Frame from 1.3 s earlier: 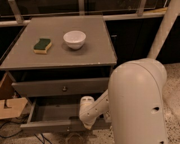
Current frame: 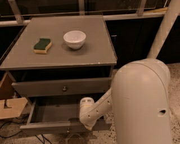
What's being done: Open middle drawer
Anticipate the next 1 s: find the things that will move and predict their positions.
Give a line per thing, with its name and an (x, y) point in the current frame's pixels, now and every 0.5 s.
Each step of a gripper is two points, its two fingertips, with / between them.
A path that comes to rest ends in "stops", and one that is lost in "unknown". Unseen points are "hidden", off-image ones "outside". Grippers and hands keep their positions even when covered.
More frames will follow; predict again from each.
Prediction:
robot gripper: (90, 130)/(89, 127) (89, 131)/(89, 126) (89, 134)/(89, 125)

